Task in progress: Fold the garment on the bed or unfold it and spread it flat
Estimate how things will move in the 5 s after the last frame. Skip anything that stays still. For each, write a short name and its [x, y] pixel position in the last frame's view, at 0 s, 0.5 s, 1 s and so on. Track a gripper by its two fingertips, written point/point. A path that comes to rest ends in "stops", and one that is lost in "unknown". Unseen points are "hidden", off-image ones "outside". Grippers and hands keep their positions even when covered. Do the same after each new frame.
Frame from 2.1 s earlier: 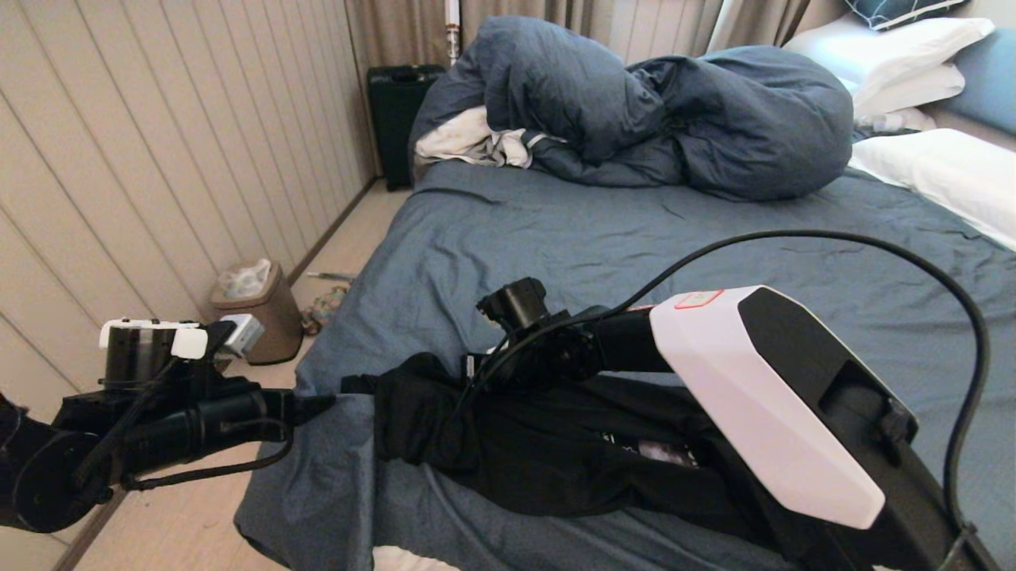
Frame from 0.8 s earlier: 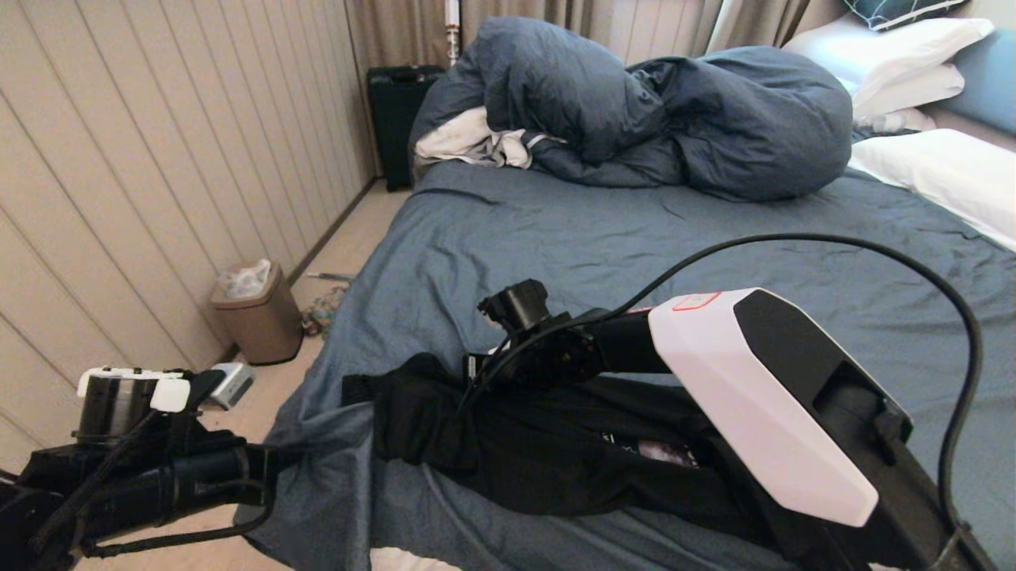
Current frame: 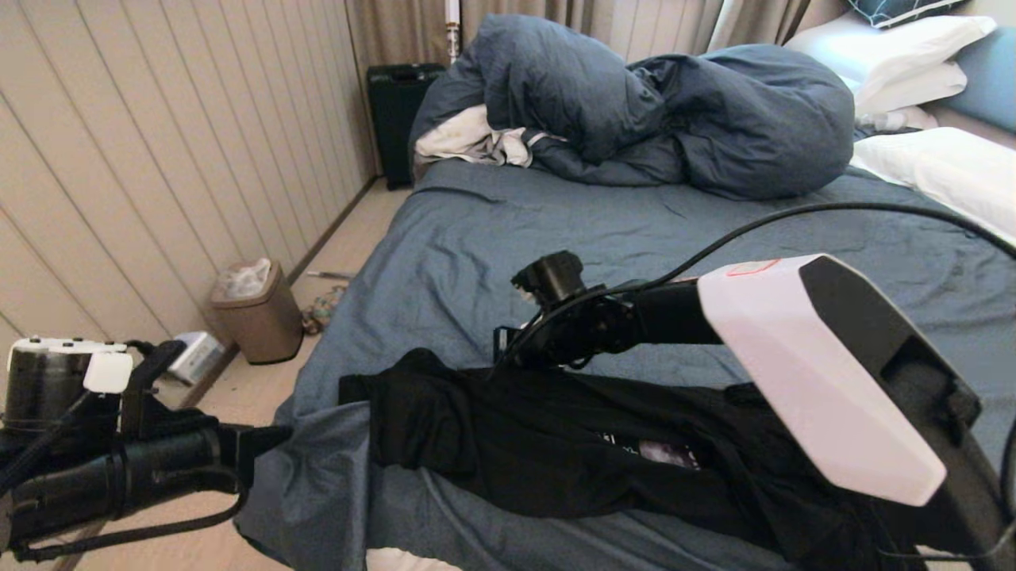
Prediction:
black garment: [627, 450] [627, 450] [627, 450] [627, 450] [627, 450] [627, 450] [626, 450] [625, 450] [627, 448] [680, 436] [761, 428]
robot's left gripper: [294, 429]/[295, 429] [305, 351]/[306, 351] [326, 366]/[328, 366] [325, 389]/[326, 388] [327, 391]/[328, 390] stops
robot's right gripper: [508, 356]/[510, 356] [625, 293]/[627, 294] [821, 363]/[823, 364] [877, 436]/[879, 436] [863, 455]/[877, 457] [825, 459]/[868, 465] [781, 474]/[830, 476] [780, 476]/[803, 477] [790, 457]/[794, 457] [871, 422]/[874, 423] [984, 394]/[988, 395]

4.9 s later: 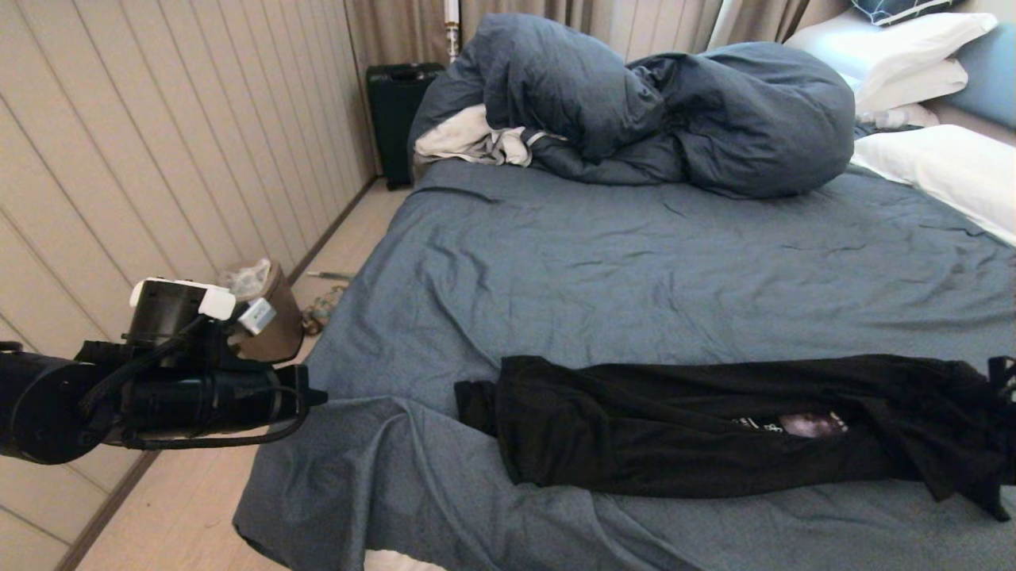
black garment: [746, 428] [801, 428] [755, 406] [695, 407] [661, 418] [654, 422] [654, 423] [654, 423] [649, 428] stops
robot's right gripper: [951, 397]/[955, 398] outside [839, 320]/[843, 320] [674, 321]/[678, 320] [608, 350]/[629, 344] [582, 334]/[632, 322] [670, 326]/[672, 326] [613, 378]/[615, 377] [543, 446]/[545, 445] [612, 387]/[614, 387] [637, 406]/[639, 406]

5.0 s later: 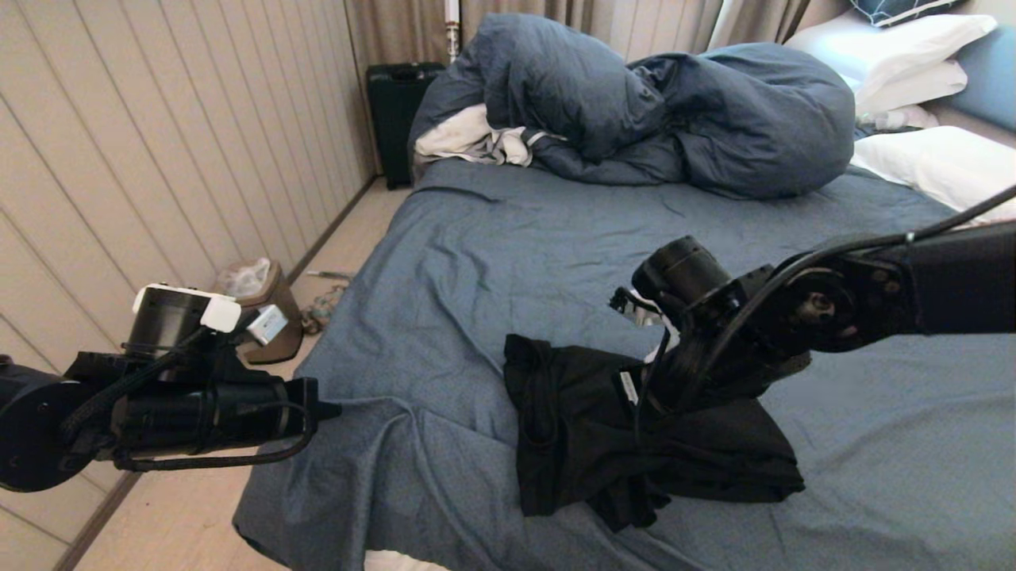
robot's left gripper: [343, 409]/[345, 408] [344, 409]/[345, 409] [347, 414]/[348, 413] [348, 414]/[349, 414] [348, 413]/[350, 413] [349, 414]/[350, 414] [349, 415]/[351, 415] [308, 382]/[309, 382] [17, 482]/[19, 482] outside outside
robot's right gripper: [637, 406]/[639, 406] [634, 450]/[636, 449] [651, 484]/[653, 483] [611, 410]/[613, 409] [550, 396]/[552, 395] [540, 390]/[542, 390] [516, 402]/[518, 401] [626, 309]/[629, 308] outside outside outside

